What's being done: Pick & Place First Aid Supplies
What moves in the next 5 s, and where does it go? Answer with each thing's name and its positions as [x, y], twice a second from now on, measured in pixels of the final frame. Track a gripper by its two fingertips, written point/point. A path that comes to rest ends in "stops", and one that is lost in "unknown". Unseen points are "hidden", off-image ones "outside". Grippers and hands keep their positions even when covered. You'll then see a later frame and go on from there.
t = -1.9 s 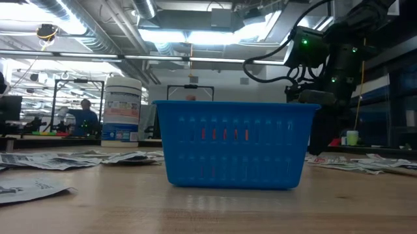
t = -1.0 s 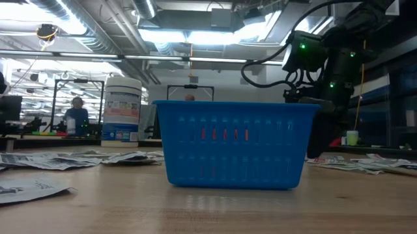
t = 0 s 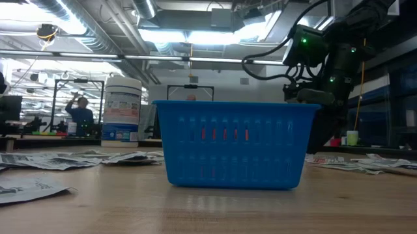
small white first aid packet: [311, 159] [311, 159] [311, 159] [311, 159] [311, 159] [309, 159] [307, 158] [306, 158] hidden [261, 99] [249, 83]
robot's right gripper: [304, 160]/[307, 161] [305, 163]/[309, 164] [303, 162]/[306, 163] [303, 162]/[307, 163] [305, 166]/[309, 166] [300, 163]/[304, 165] [301, 164]/[303, 164] [300, 158]/[300, 159] [290, 129]/[290, 129] [267, 98]/[267, 98] [253, 83]/[253, 83]

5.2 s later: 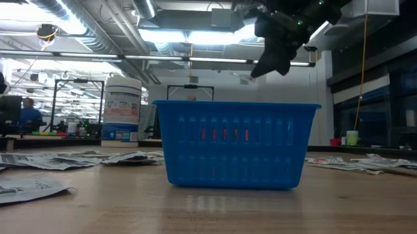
small white first aid packet: [244, 77] [235, 79] hidden hidden hidden hidden hidden hidden hidden hidden hidden
robot's right gripper: [252, 79]/[252, 79] [243, 79]/[243, 79] [235, 126]/[235, 126] [233, 129]/[233, 130] [239, 110]/[238, 113] [239, 94]/[237, 99] [308, 59]/[297, 76] [370, 81]/[360, 96] [394, 108]/[389, 113] [346, 108]/[347, 114] [295, 116]/[302, 120]

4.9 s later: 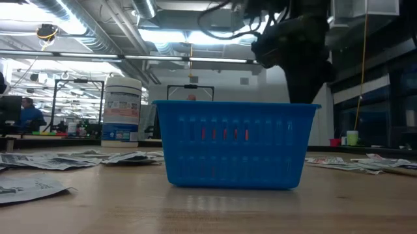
small red and white packet: [328, 159] [328, 159] [328, 159] [328, 159] [328, 159] [327, 159] [320, 154] [288, 114] [252, 78] hidden hidden
robot's right gripper: [291, 115]/[298, 119] [320, 125]/[325, 128] [331, 164]/[334, 165] [321, 167]/[326, 168] [318, 166]/[322, 167] [325, 173]/[327, 174] [317, 163]/[317, 163] [287, 117]/[287, 118] [247, 77]/[247, 78] [230, 73]/[230, 73] [229, 92]/[229, 92]

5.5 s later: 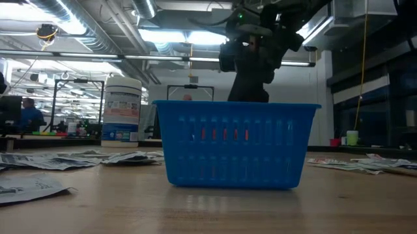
small red and white packet: [323, 162] [323, 162] [323, 162] [323, 162] [323, 161] [323, 161] hidden [254, 74] [234, 60] [231, 73] hidden
robot's right gripper: [228, 104]/[229, 112] [270, 87]/[274, 99] [320, 140]/[324, 144] [318, 161]/[322, 163] [321, 176]/[325, 177] [320, 171]/[320, 171] [281, 118]/[281, 118] [249, 74]/[249, 74] [228, 57]/[228, 57] [222, 88]/[222, 88] [220, 116]/[221, 119]

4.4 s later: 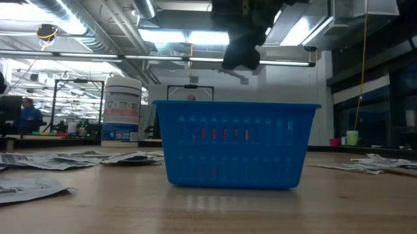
white gauze packet: [403, 171] [403, 171] [403, 171] [403, 171] [403, 171] [403, 171] [403, 171] [401, 170] [386, 150] [344, 91] [268, 67]
robot's right gripper: [223, 78]/[223, 78] [220, 116]/[221, 118] [232, 99]/[243, 111] [302, 79]/[322, 91] [375, 136]/[388, 139] outside outside [414, 203]/outside [386, 168]/[386, 168] [317, 91]/[317, 91] [256, 72]/[256, 72]

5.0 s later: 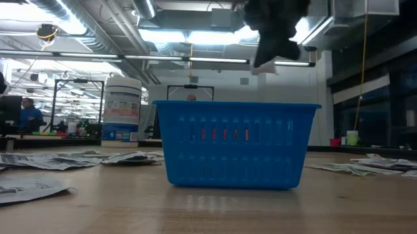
white gauze packet: [263, 66] [232, 92] hidden hidden hidden hidden hidden hidden hidden hidden hidden
large white printed packet: [338, 169] [338, 169] [338, 169] [338, 169] [338, 169] [338, 169] [338, 169] [338, 169] [337, 168] [332, 161] [327, 154]
robot's right gripper: [253, 72]/[254, 73] [224, 95]/[224, 95] [217, 123]/[217, 123] [215, 126]/[218, 131] [214, 95]/[221, 105] [239, 51]/[249, 72] [315, 71]/[320, 90] [329, 155]/[336, 163] [331, 138]/[339, 145] [326, 175]/[332, 176] [331, 183]/[333, 183]

